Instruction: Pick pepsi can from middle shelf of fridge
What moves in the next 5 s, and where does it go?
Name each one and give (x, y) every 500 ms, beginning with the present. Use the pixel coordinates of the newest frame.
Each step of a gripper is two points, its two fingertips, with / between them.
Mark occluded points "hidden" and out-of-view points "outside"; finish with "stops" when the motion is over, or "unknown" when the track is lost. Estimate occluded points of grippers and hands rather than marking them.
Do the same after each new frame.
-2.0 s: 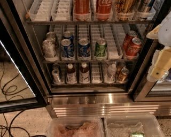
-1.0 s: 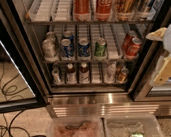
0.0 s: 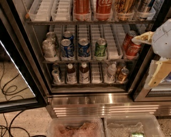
robot gripper: (132, 40)/(145, 88) (124, 42)/(130, 91) (119, 40)/(115, 88) (116, 36)/(105, 84) (114, 36)/(102, 83) (107, 40)/(88, 83) (97, 48)/(75, 84) (97, 50)/(75, 85) (98, 54)/(74, 88) (102, 62)/(76, 93) (102, 62)/(75, 93)

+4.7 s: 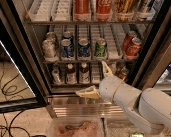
robot gripper: (102, 61)/(76, 93) (101, 62)/(75, 94) (101, 66)/(72, 95) (101, 70)/(68, 98) (97, 75)/(63, 102) (93, 79)/(60, 105) (95, 78)/(62, 103) (98, 74)/(66, 99) (98, 66)/(69, 90) (95, 62)/(68, 87) (93, 60)/(66, 86)

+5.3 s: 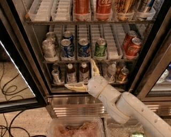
robot gripper: (91, 59)/(65, 85) (87, 59)/(62, 86) (85, 59)/(60, 86) (84, 60)/(58, 86) (79, 61)/(59, 80) (80, 60)/(58, 82) (82, 60)/(58, 82) (81, 59)/(58, 80) (78, 58)/(59, 75) (75, 57)/(59, 71) (74, 55)/(58, 71)

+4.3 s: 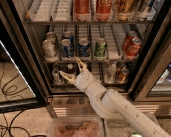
robot gripper: (76, 57)/(60, 72) (75, 56)/(58, 71) (74, 54)/(57, 70) (73, 53)/(56, 69) (73, 51)/(55, 69) (73, 50)/(54, 68) (72, 49)/(53, 66) (73, 47)/(52, 63) (73, 46)/(51, 62) (72, 46)/(52, 62) (70, 47)/(53, 62)

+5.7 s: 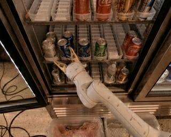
robot gripper: (70, 47)/(54, 62) (71, 47)/(54, 61) (73, 46)/(53, 59) (76, 45)/(55, 55) (77, 45)/(56, 53) (75, 46)/(57, 53) (72, 45)/(57, 51) (72, 44)/(56, 51) (73, 44)/(54, 53) (73, 43)/(56, 51) (73, 42)/(57, 48)

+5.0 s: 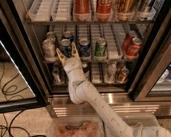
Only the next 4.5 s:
blue Pepsi can: (66, 49) (66, 49) (66, 49) (66, 49) (65, 47) (63, 45) (61, 43) (65, 49) (68, 54) (74, 62)
blue Pepsi can: (69, 40) (69, 40) (69, 40) (69, 40) (69, 41) (69, 41) (69, 41) (68, 43) (68, 44) (67, 47)
robot gripper: (73, 42)/(57, 48) (73, 42)/(58, 48) (72, 42)/(58, 48) (72, 42)/(58, 48) (71, 40)/(56, 47) (68, 38)/(54, 45) (66, 35)/(51, 44) (69, 41)/(54, 50) (73, 46)/(58, 56) (78, 53)/(63, 63)

